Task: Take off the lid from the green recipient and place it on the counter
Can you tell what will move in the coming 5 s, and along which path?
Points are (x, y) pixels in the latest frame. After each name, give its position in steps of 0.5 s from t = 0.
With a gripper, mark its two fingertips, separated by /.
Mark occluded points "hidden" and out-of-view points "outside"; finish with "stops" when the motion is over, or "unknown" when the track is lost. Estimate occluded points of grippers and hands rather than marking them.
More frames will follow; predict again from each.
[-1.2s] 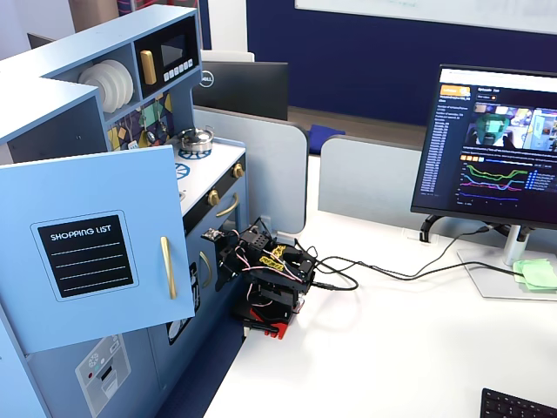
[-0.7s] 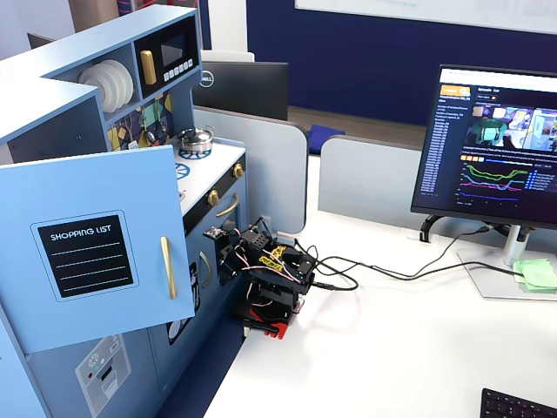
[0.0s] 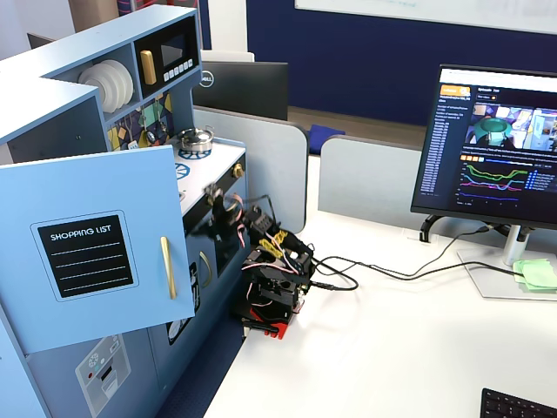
green lid: hidden hidden hidden hidden hidden (144, 149) (166, 147) (173, 165) (175, 175) stops
black robot gripper: (191, 233)/(193, 235) (179, 176)/(173, 191) (159, 165)/(156, 182) (152, 170)/(150, 183) (151, 173)/(151, 179) (160, 152)/(159, 158) (178, 148)/(176, 153) (185, 165)/(184, 171) (182, 174)/(185, 180) (188, 198)/(193, 204) (202, 237)/(205, 240)

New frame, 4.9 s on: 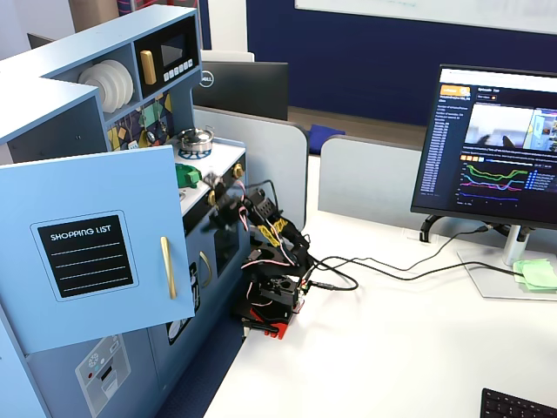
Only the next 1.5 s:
black robot gripper: (200, 229)/(203, 232) (211, 270)/(214, 273) (218, 284)/(221, 286) (218, 284)/(220, 287)

